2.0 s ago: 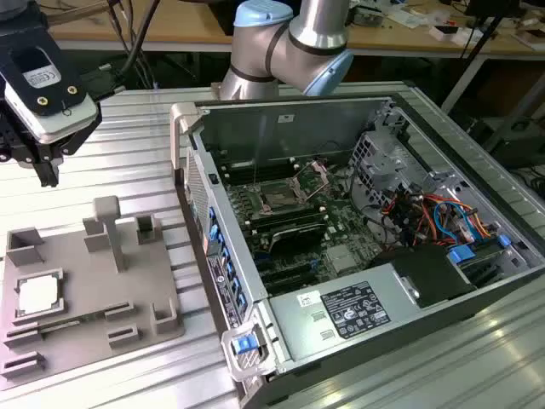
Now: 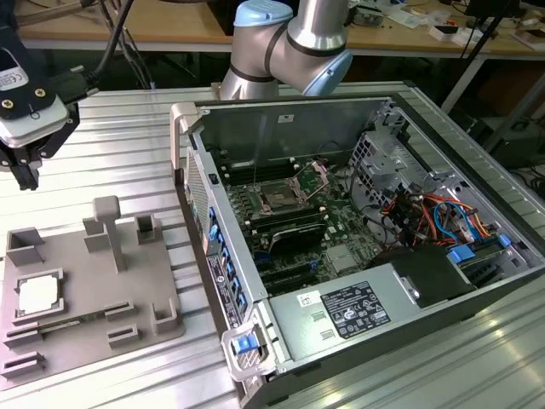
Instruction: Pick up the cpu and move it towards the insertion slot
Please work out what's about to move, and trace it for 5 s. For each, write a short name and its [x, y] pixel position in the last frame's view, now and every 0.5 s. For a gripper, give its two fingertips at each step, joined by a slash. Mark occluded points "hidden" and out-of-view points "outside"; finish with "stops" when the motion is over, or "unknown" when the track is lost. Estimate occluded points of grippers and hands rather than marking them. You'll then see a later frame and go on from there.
gripper: [39, 189]/[39, 189] [23, 192]/[22, 193] outside outside outside [5, 197]/outside [9, 200]/outside [11, 203]/outside stops

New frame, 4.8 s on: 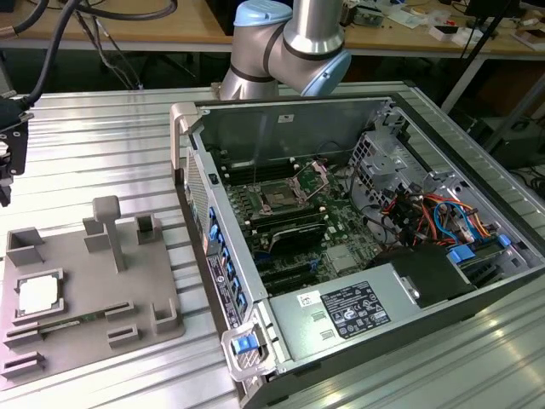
gripper: [12, 205]/outside [13, 207]/outside [15, 209]/outside [17, 212]/outside [19, 221]/outside [20, 230]/outside [21, 238]/outside [23, 241]/outside [29, 244]/outside [33, 249]/outside [37, 255]/outside

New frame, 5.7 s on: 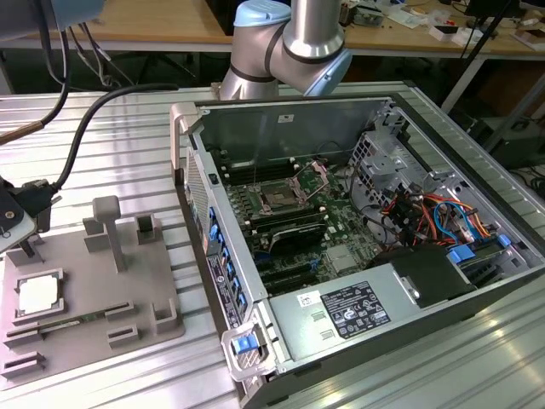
gripper: [37, 255]/outside [37, 255]/outside [37, 256]/outside [42, 260]/outside [42, 261]/outside [42, 261]/outside [42, 261]/outside [43, 261]/outside [45, 266]/outside [48, 271]/[2, 284] [50, 275]/[5, 288]

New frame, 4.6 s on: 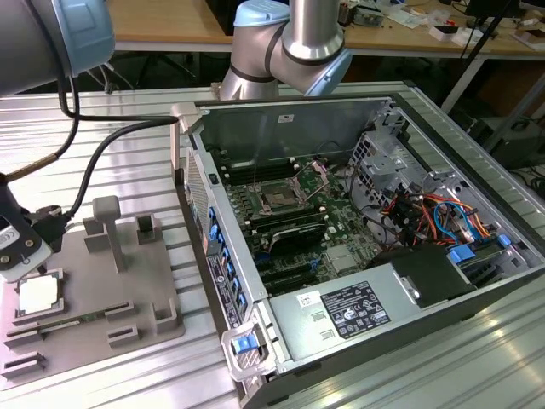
gripper: [48, 272]/[2, 285] [51, 275]/[5, 288] [53, 275]/[3, 289] [56, 278]/[5, 292] [59, 281]/[9, 295] [62, 283]/[13, 297] [64, 287]/[16, 300] [66, 288]/[18, 302] [68, 288]/[20, 301] stops

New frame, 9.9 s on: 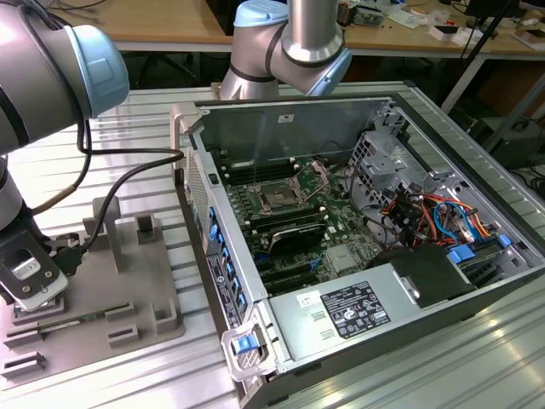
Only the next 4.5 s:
square silver CPU: [36, 291] [35, 290] [34, 289] [34, 289] [33, 288] [33, 287] [32, 286] [32, 284] stops

